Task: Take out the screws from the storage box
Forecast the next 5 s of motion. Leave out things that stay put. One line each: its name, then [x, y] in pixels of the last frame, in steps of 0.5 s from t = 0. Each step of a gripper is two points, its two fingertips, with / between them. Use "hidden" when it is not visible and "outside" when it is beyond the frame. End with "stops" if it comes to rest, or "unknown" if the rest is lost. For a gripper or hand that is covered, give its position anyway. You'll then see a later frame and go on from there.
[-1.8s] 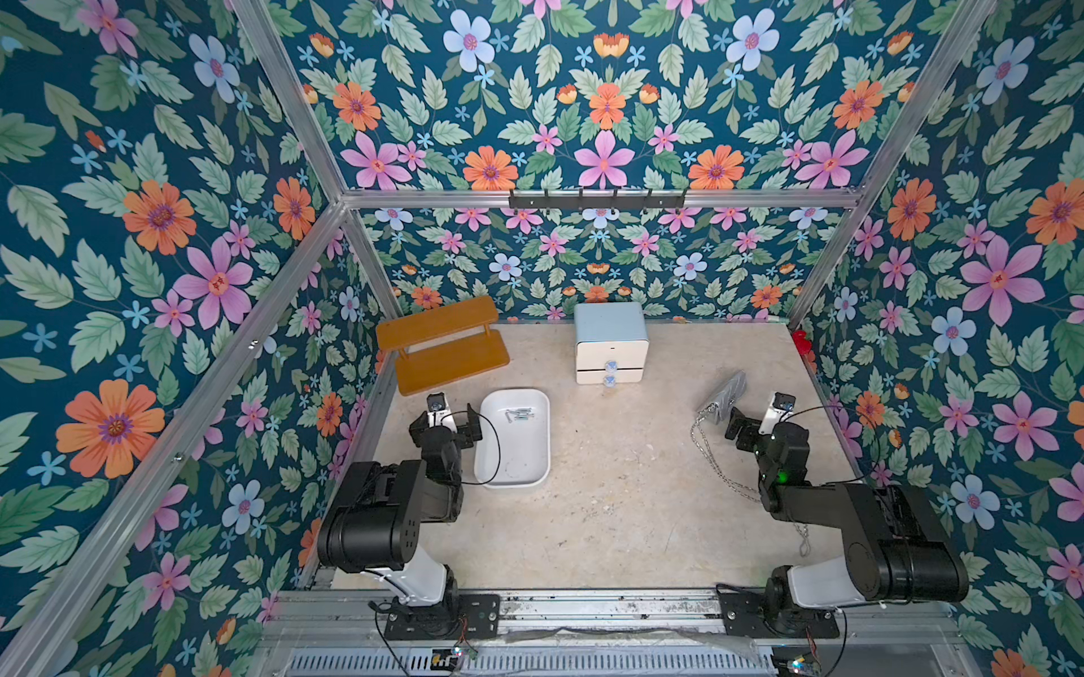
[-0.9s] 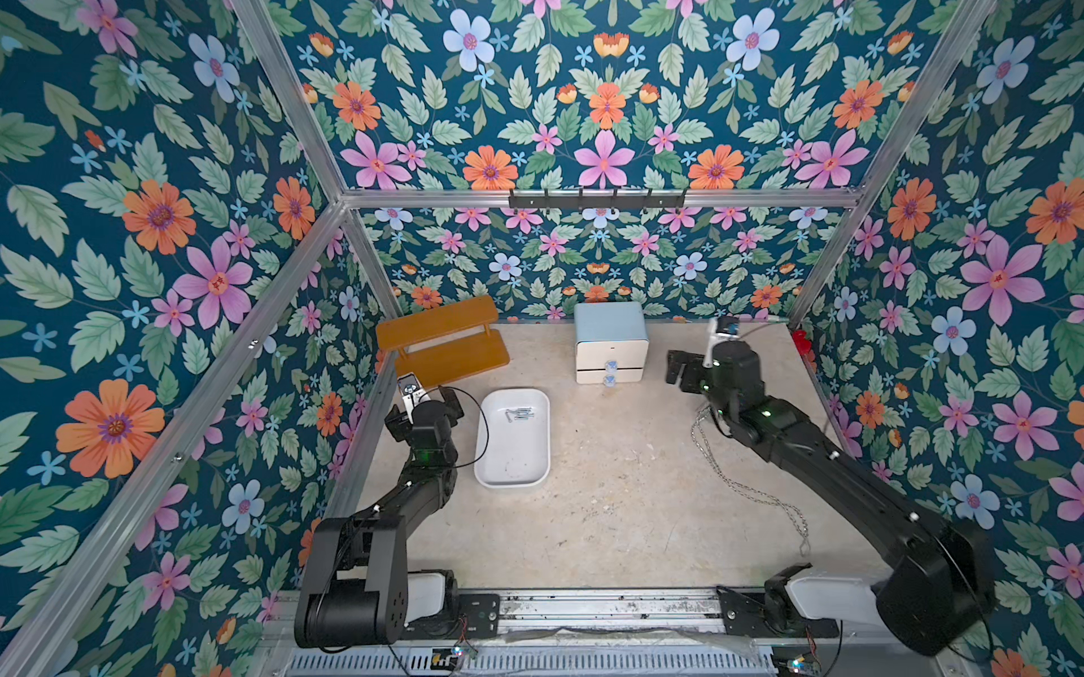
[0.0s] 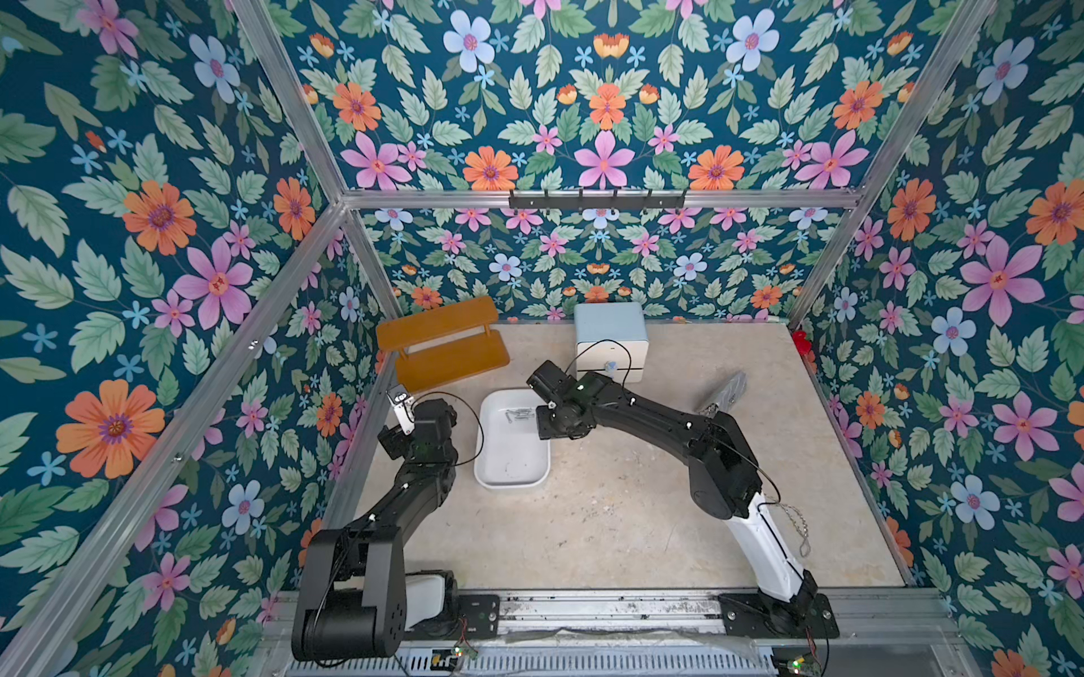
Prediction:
white storage box: [513, 437] [517, 439] [531, 448] [570, 466] [598, 474] [605, 474] stops
small metal screw: [520, 413] [521, 414] [533, 422] [568, 439] [598, 448] [607, 450] hidden hidden hidden hidden hidden
small metal screw: [515, 415] [517, 416] [529, 422] [564, 439] [595, 448] [602, 449] hidden hidden hidden hidden hidden
robot's left gripper: [386, 427]/[426, 404] [386, 429]/[425, 405] [385, 430]/[425, 405] [385, 431]/[425, 406] [412, 414]/[453, 397] [438, 405]/[478, 394] stops
robot's right gripper: [542, 430]/[560, 428] [547, 434]/[557, 433] [558, 439]/[560, 439] [606, 465]/[609, 465] [635, 477]/[638, 477] [627, 463]/[654, 464] [614, 460]/[627, 455] [599, 478]/[622, 470] [601, 473]/[625, 466] stops

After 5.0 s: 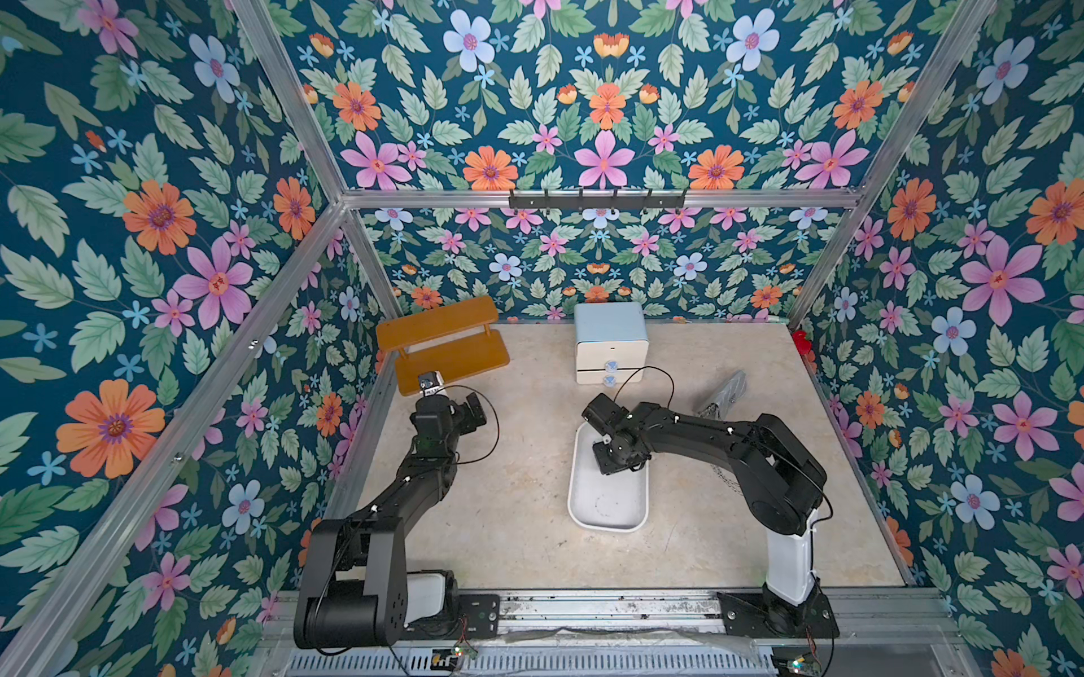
robot's left gripper: [434, 407]/[473, 395] [436, 406]/[475, 395] [447, 403]/[485, 396] [449, 401]/[487, 393] [447, 400]/[486, 392] [446, 400]/[485, 392] [479, 413]/[511, 399] [487, 421]/[520, 407] stops
robot's right gripper: [606, 466]/[618, 463] [627, 441]/[639, 440] [688, 467]/[701, 469] [679, 476]/[696, 480] [669, 445]/[711, 455] [630, 438]/[648, 433] [606, 462]/[618, 457] [609, 464]/[621, 458] [604, 461]/[617, 455] [605, 459]/[607, 458] [608, 450]/[610, 449]

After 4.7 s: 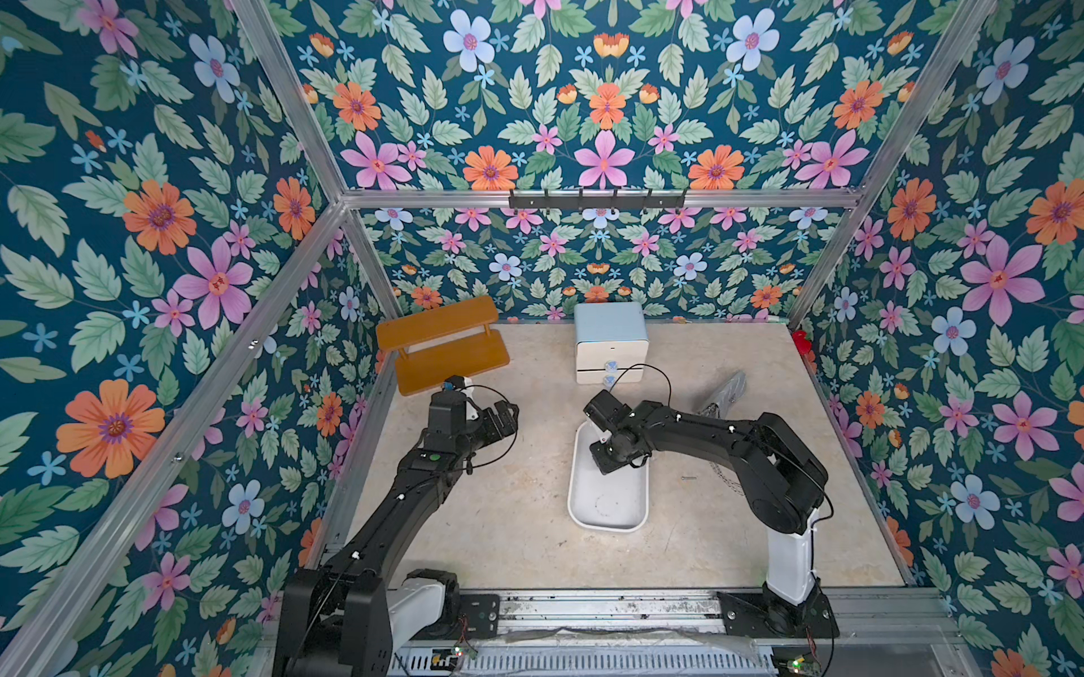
robot's left gripper: [485, 423]/[518, 408] [494, 415]/[528, 402] [519, 414]/[554, 405] [572, 443]/[609, 439] [595, 449]/[628, 440] [612, 455]/[628, 451] [614, 446]/[623, 442] [598, 459]/[612, 452] [598, 458]/[606, 453] stops
robot's right gripper: [605, 462]/[607, 461] [619, 441]/[621, 440] [687, 454]/[689, 454] [695, 474]/[699, 475] [691, 470]/[701, 473] [693, 455]/[705, 458] [695, 461]/[707, 464] stops

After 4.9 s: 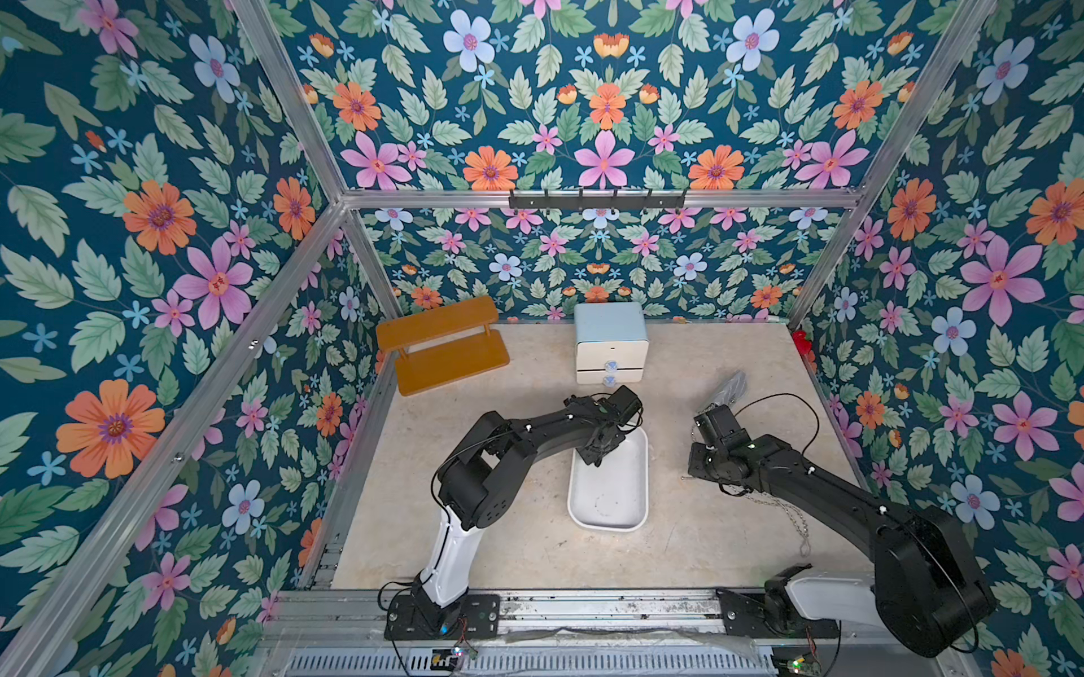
robot's left gripper: [595, 453]/[602, 448] [595, 455]/[602, 451] [598, 452]/[600, 451] [595, 434]/[597, 433] [550, 451]/[551, 450] [527, 471]/[528, 470] [526, 472]/[534, 468] [512, 472]/[550, 453] stops
robot's right gripper: [694, 464]/[706, 467] [693, 465]/[706, 468] [693, 463]/[705, 465] [685, 443]/[697, 445] [631, 443]/[643, 441] [603, 459]/[613, 456] [599, 459]/[610, 456] [599, 453]/[609, 450] [596, 450]/[606, 446] [601, 452]/[614, 448] [614, 450]/[624, 447]

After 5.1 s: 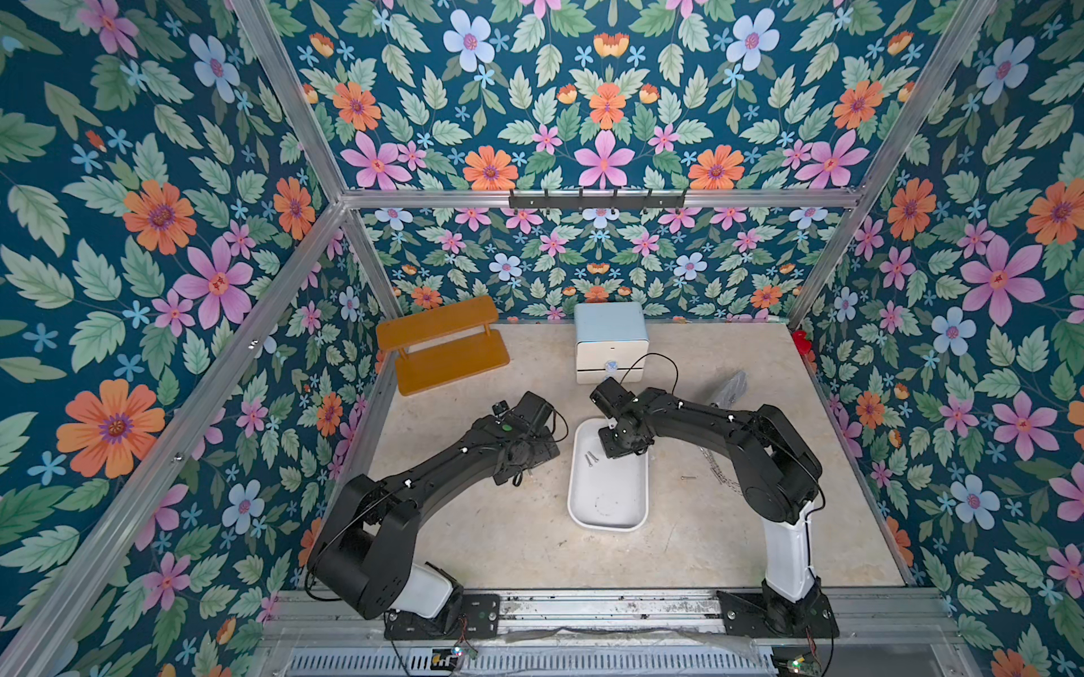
robot's left gripper: [509, 469]/[548, 450] [510, 462]/[548, 442] [541, 439]/[581, 423] [587, 447]/[628, 439] [598, 458]/[638, 453] [595, 469]/[628, 460] [592, 460]/[622, 448] [588, 458]/[617, 446] [585, 463]/[608, 452] [588, 438]/[617, 430] [578, 441]/[605, 446]
robot's right gripper: [613, 450]/[622, 447] [616, 448]/[618, 447] [653, 433]/[656, 432] [689, 467]/[692, 468] [681, 469]/[688, 471] [682, 464]/[693, 466] stops

